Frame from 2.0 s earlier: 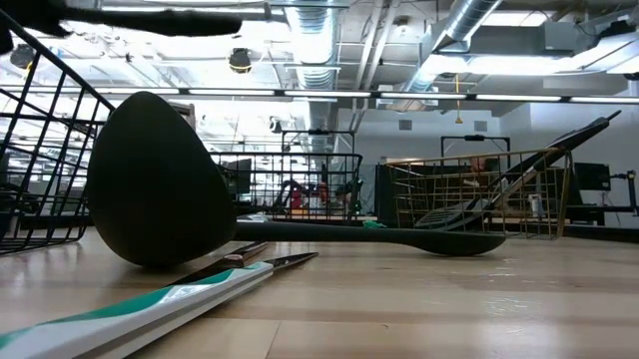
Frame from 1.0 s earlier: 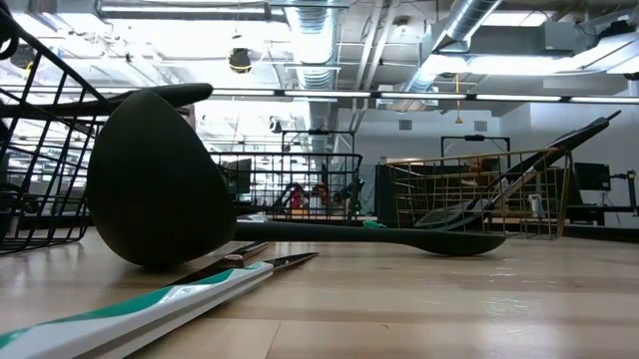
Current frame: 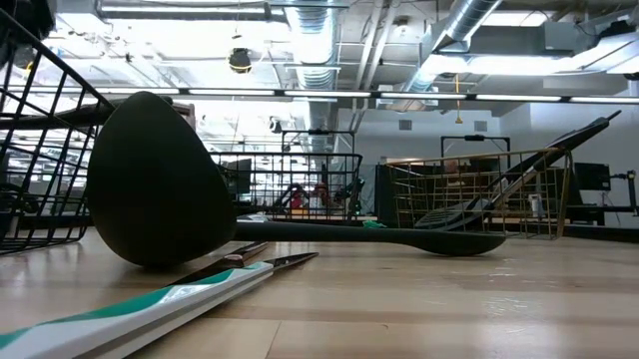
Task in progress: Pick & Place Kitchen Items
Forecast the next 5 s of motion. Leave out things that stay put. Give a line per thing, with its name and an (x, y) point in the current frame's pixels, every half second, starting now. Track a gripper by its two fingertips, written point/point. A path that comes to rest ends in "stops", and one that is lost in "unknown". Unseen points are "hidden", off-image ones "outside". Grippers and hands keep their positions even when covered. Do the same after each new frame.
robot's left gripper: outside outside outside outside outside outside outside outside outside (339, 130)/(347, 106) (333, 185)/(340, 172)
robot's right gripper: outside outside outside outside outside outside (387, 59)/(390, 79) outside outside outside outside

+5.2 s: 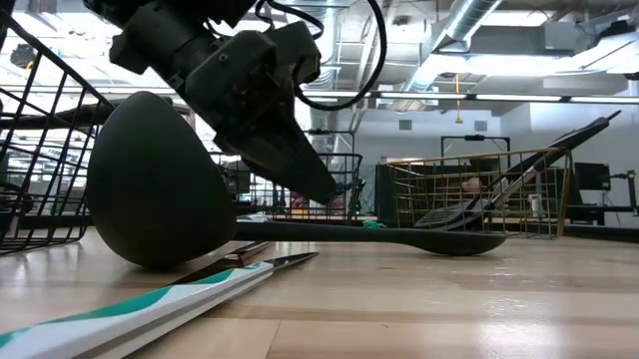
black slotted spoon: (365, 237) (365, 237) (359, 225) (349, 103) (327, 10) hidden hidden hidden hidden hidden hidden
black ladle: (172, 189) (172, 189) (186, 196) stops
robot's left gripper: (329, 195)/(332, 188) (314, 231)/(315, 236) (296, 233)/(296, 233) (318, 117)/(319, 111) (299, 1)/outside outside outside outside outside outside outside

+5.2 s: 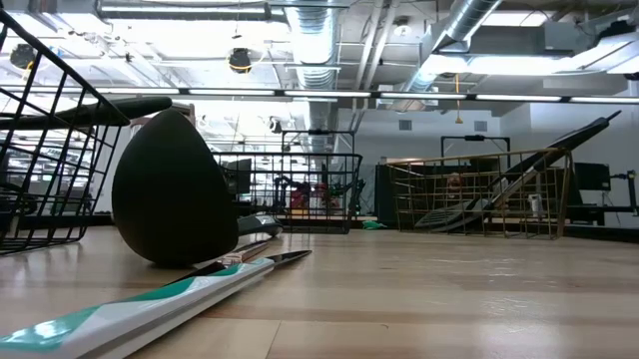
black slotted spoon: hidden hidden hidden hidden (148, 2) (102, 5) hidden hidden hidden hidden hidden

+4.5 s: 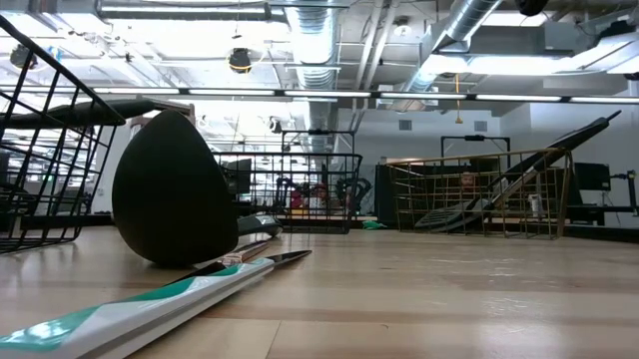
black ladle: (186, 196) (186, 196) (186, 196) (186, 196) (186, 196) (186, 196) (186, 196) (186, 196) (175, 200) (158, 205) (153, 195)
robot's left gripper: outside outside (275, 18)/outside (293, 120)/(310, 92) (291, 160)/(312, 137) (285, 191)/(308, 172) (267, 190)/(291, 176) (259, 207)/(283, 196) (251, 227)/(276, 218) (252, 234)/(267, 229) (288, 193)/(292, 190)

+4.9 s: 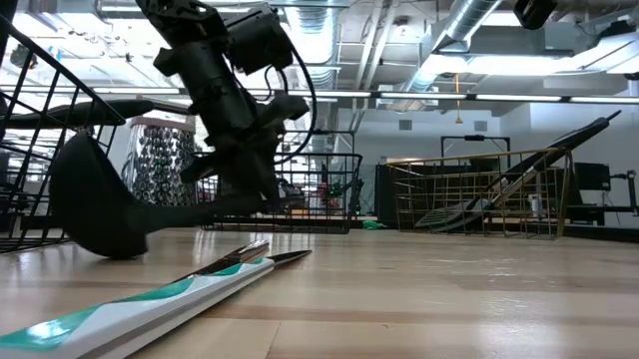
black ladle: (145, 209) (184, 137) (224, 64) (260, 5) (273, 1) hidden hidden hidden hidden hidden (47, 68)
robot's left gripper: (274, 202)/(278, 200) (317, 125)/(320, 120) (309, 40)/(311, 35) outside outside outside outside outside outside outside (141, 43)/(142, 37)

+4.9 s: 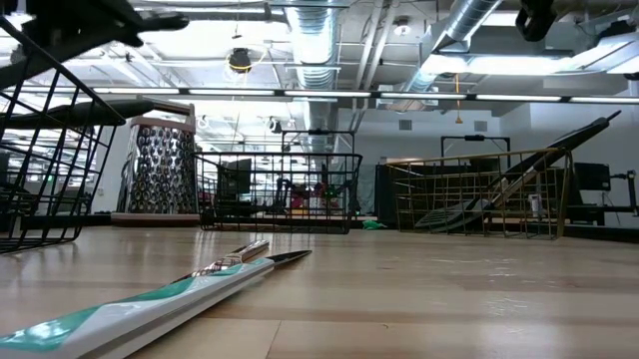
black ladle: (48, 57) (43, 113) (42, 124) stops
robot's left gripper: (142, 34)/(144, 28) (119, 60)/(122, 31) outside outside outside outside outside outside outside stops
robot's right gripper: outside outside outside outside outside outside outside outside/(421, 35) (267, 144)/(356, 181) (177, 245)/(279, 271) (242, 285)/(297, 291)

